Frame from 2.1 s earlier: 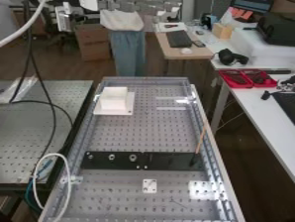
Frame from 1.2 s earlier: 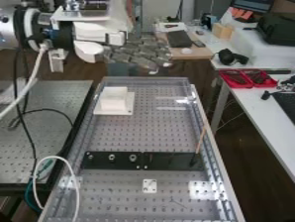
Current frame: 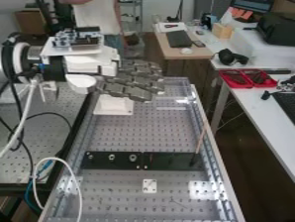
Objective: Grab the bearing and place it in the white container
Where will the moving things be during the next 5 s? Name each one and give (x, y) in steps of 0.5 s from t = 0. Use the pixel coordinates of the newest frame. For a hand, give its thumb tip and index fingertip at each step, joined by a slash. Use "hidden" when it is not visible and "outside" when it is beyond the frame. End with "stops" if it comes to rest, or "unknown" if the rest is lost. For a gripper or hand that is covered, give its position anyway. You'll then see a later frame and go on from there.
five-fingered robot hand: (115, 83)/(159, 67) (111, 95)/(156, 78) (110, 121)/(154, 108) (116, 137)/(157, 121) (122, 148)/(155, 132) (126, 153)/(151, 141) (128, 156)/(148, 146) (128, 156)/(146, 148) (128, 156)/(143, 150) (128, 157)/(142, 152) (128, 159)/(141, 155)
human hand, black glove on the left: outside (124, 4)/(133, 3) (124, 14)/(133, 13) (128, 21)/(137, 20) (130, 26)/(140, 24) (132, 30)/(140, 28) (132, 33)/(139, 32) (132, 35)/(139, 33) (132, 36)/(137, 35) (132, 37)/(137, 36) (132, 40)/(136, 39)
human hand, bare on the right: (125, 43)/(124, 48) (123, 44)/(121, 49) (120, 46)/(118, 51) (118, 46)/(116, 51) (116, 46)/(114, 52) (115, 47)/(113, 52) (114, 47)/(113, 52) (115, 47)/(113, 53) stops

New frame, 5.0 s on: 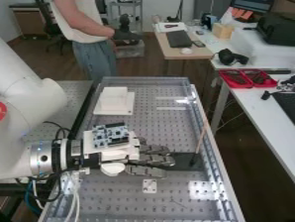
five-fingered robot hand: (128, 159)/(141, 155) (128, 159)/(139, 156) (129, 159)/(139, 156) (129, 159)/(138, 157) (129, 160)/(137, 157) (129, 160)/(137, 157) (129, 159)/(137, 157) (130, 159)/(136, 157) (130, 159)/(136, 157) (127, 155)/(134, 153) (117, 139)/(124, 137)
human hand, black glove on the left: (132, 40)/(136, 39) (132, 41)/(136, 40) (132, 41)/(136, 40) (132, 42)/(135, 41) (132, 42)/(135, 42) (132, 43)/(135, 42) (133, 43)/(136, 42) (133, 43)/(136, 42) (132, 41)/(135, 40) (131, 35)/(134, 34) (125, 24)/(128, 23)

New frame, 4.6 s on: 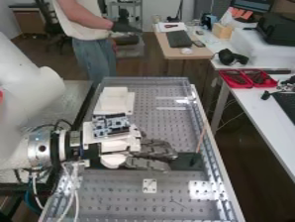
large silver bearing: hidden (113, 127) (111, 117) (108, 101) (105, 84) (106, 85) hidden hidden hidden hidden hidden
five-fingered robot hand: (127, 154)/(134, 152) (115, 135)/(122, 133) (108, 118)/(115, 116) (105, 101)/(111, 100) (102, 85)/(108, 84) (104, 85)/(109, 84) (106, 86)/(112, 85) (109, 90)/(115, 89) (109, 92)/(116, 90) (109, 92)/(124, 88) (110, 85)/(132, 77)
human hand, black glove on the left: (130, 34)/(133, 33) (124, 21)/(127, 20) (120, 15)/(123, 14) (118, 12)/(120, 12) (115, 10)/(118, 9) (116, 11)/(118, 10) (116, 14)/(119, 13) (116, 17)/(119, 16) (117, 18)/(120, 17) (117, 18)/(124, 17) outside
human hand, bare on the right: (117, 47)/(115, 52) (118, 47)/(116, 52) (118, 47)/(117, 52) (118, 46)/(117, 51) (118, 46)/(117, 51) (119, 46)/(117, 51) (119, 46)/(117, 51) (119, 45)/(117, 50) (118, 45)/(117, 50) (118, 46)/(117, 51) (125, 45)/(126, 49)

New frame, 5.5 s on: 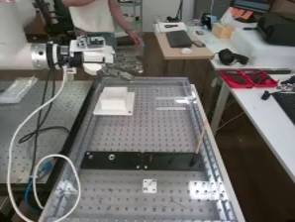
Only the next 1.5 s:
five-fingered robot hand: (112, 72)/(138, 59) (120, 51)/(151, 38) (137, 42)/(176, 26) (135, 41)/(176, 27)
human hand, bare on the right: (135, 44)/(140, 46) (167, 37)/(176, 38) outside outside

